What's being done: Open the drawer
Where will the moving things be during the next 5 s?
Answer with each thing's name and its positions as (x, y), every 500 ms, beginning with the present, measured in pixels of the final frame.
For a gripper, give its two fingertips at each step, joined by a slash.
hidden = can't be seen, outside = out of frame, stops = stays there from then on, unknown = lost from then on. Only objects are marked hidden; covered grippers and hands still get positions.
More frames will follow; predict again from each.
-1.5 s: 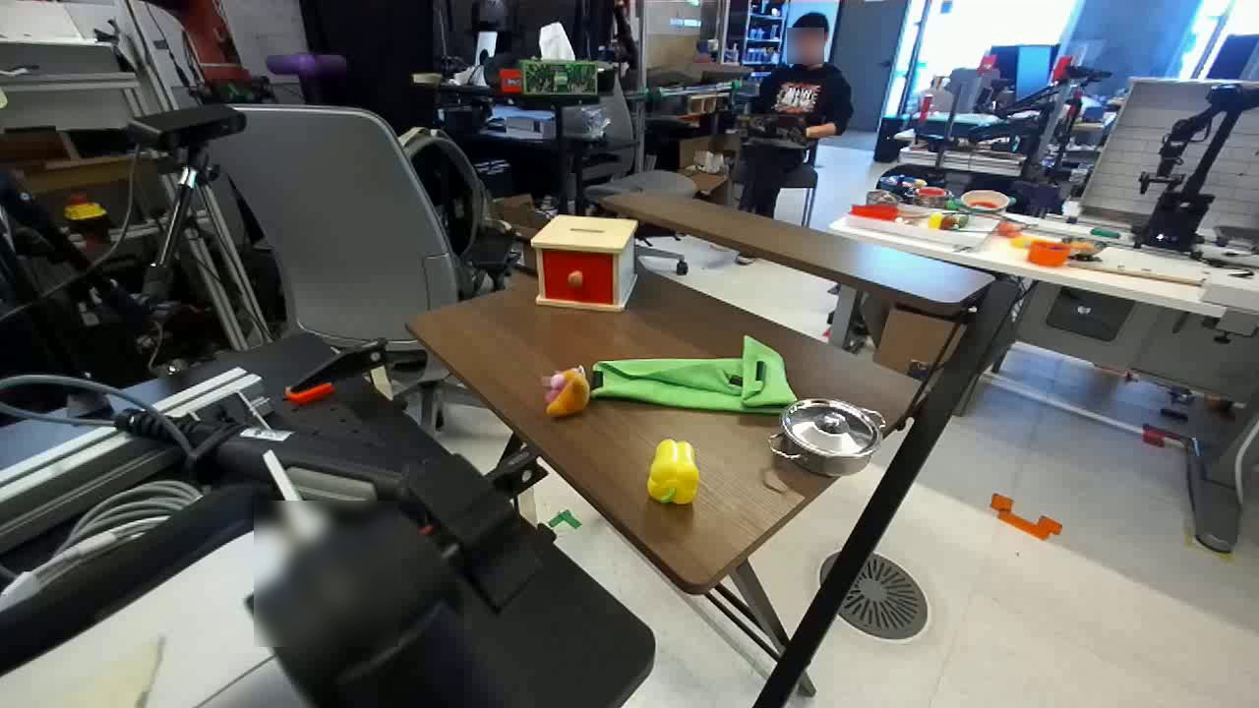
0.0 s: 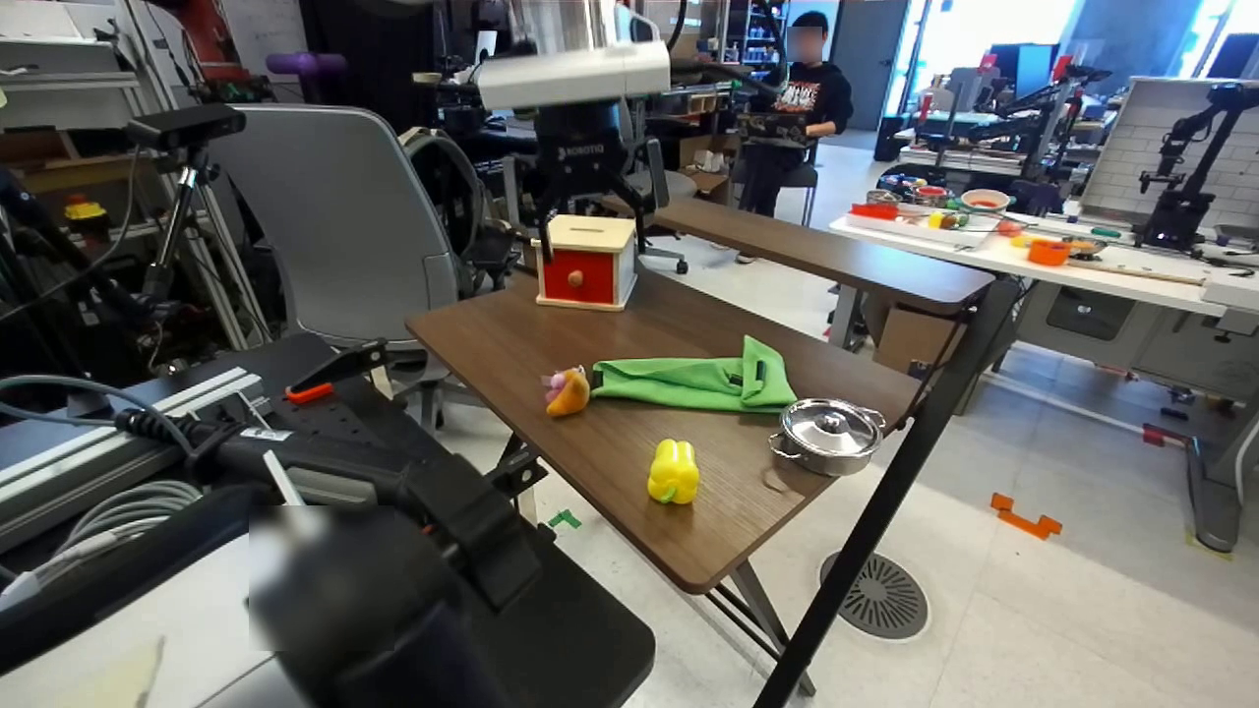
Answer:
gripper: (640, 252)/(557, 262) (639, 286)/(576, 296) (631, 283)/(572, 289) (631, 289)/(571, 294) (615, 289)/(557, 293) (599, 278)/(544, 281) (580, 293)/(538, 293) (595, 284)/(560, 284) (595, 284)/(567, 284) (583, 285)/(568, 285) (582, 286)/(567, 286)

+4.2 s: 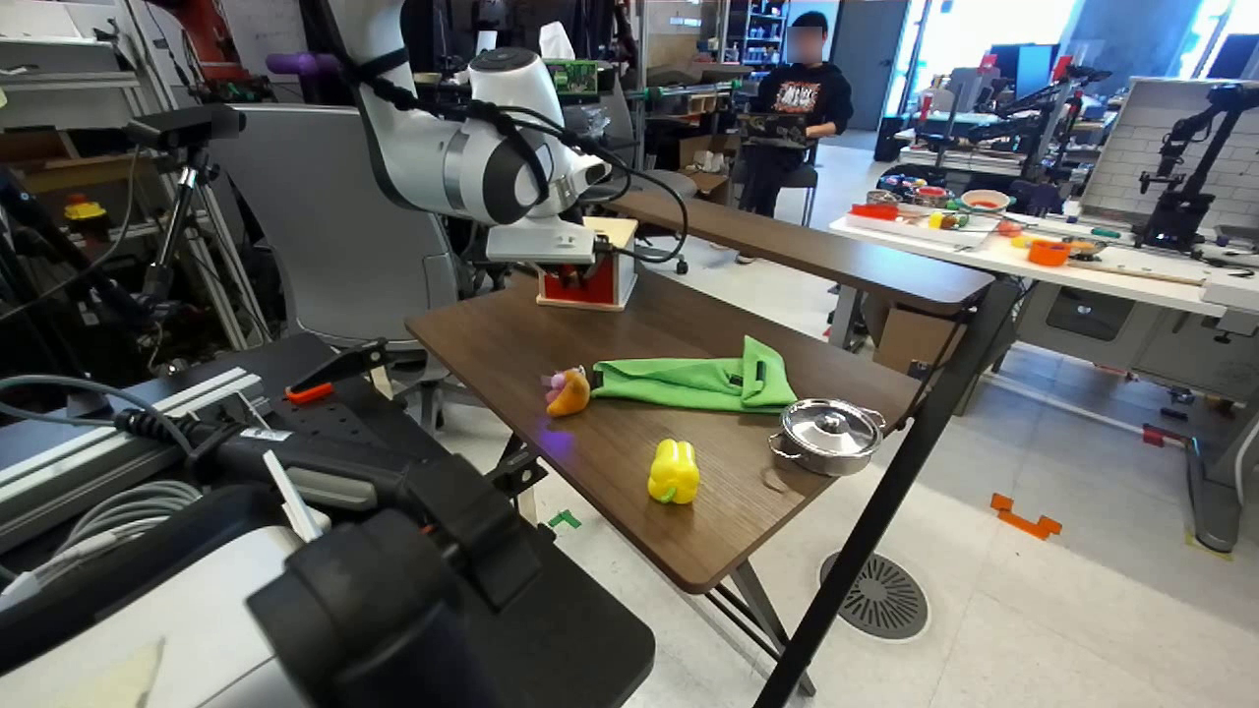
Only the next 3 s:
gripper: (584, 285)/(568, 285) (583, 285)/(568, 285) (580, 289)/(565, 288) (574, 299)/(558, 298) (564, 318)/(541, 315) (563, 342)/(507, 332) (578, 303)/(518, 300)

